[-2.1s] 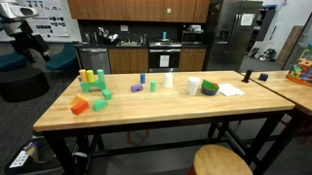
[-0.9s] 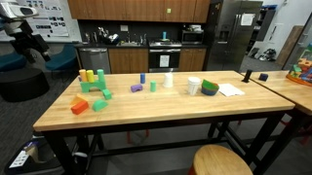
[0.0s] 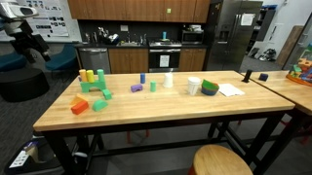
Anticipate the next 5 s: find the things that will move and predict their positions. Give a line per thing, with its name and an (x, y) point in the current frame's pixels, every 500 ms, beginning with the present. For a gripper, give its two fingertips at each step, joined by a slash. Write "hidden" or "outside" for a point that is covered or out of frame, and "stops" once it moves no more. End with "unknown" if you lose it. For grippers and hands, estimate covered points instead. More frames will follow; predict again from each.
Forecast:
gripper: (49, 62)/(35, 64) (49, 62)/(35, 64) (49, 62)/(35, 64) (49, 62)/(35, 64) (49, 62)/(35, 64) (49, 62)/(35, 64) (49, 62)/(35, 64) (49, 62)/(35, 64) (49, 62)/(35, 64) (62, 65)/(49, 67) (84, 80)/(72, 81)

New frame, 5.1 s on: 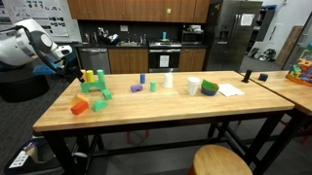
gripper: (84, 82)/(73, 83) (84, 83)/(73, 83) (84, 83)/(73, 83) (84, 83)/(73, 84) (90, 87)/(78, 89) (94, 88)/(81, 91) (98, 91)/(84, 94) (104, 92)/(92, 95) stops

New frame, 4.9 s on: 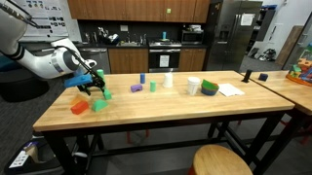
gripper: (104, 92)/(91, 95) (104, 93)/(92, 97) (108, 92)/(95, 95) (109, 88)/(96, 92) (109, 88)/(96, 92) (110, 89)/(97, 93) (112, 87)/(100, 91) (115, 89)/(102, 93) stops

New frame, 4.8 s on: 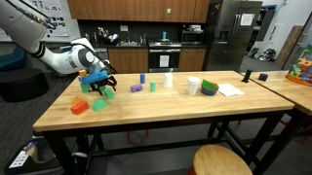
small green arch block: (109, 94) (109, 94) (109, 94) (109, 94) (109, 94) (108, 94) (106, 95) (103, 93) (95, 78) (90, 71) (89, 72)
gripper: (115, 91)/(103, 95) (115, 91)/(103, 95) (115, 93)/(102, 96) (114, 90)/(102, 95) (114, 91)/(103, 95) (112, 92)/(106, 94) (112, 94)/(106, 95) (109, 94)/(104, 95) (103, 74)/(97, 76) (94, 69)/(88, 72) (94, 70)/(88, 74)

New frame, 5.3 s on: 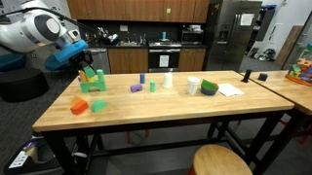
small green arch block: (89, 72) (88, 69) (82, 65) (76, 63) (69, 67) (63, 71) (59, 74) (60, 76) (64, 74) (69, 72) (69, 70)
gripper: (94, 70)/(88, 74) (91, 68)/(86, 72) (82, 64)/(78, 69) (76, 62)/(72, 66) (70, 69)/(66, 72) (59, 73)/(54, 76) (59, 75)/(54, 78) (60, 78)/(56, 80) (64, 74)/(60, 76) (69, 72)/(65, 74) (71, 72)/(68, 74)

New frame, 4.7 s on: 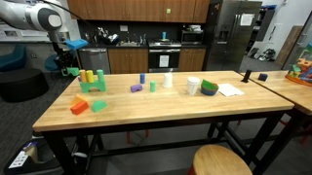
small green arch block: (71, 71) (68, 68) (66, 65) (72, 63) (75, 62) (75, 63) (75, 63) (78, 63) (81, 63) stops
gripper: (71, 72)/(67, 75) (71, 71)/(68, 73) (64, 65)/(61, 67) (74, 62)/(70, 64) (74, 63)/(71, 65) (74, 63)/(71, 65) (75, 64)/(72, 66) (78, 64)/(75, 66) (81, 64)/(78, 66) stops

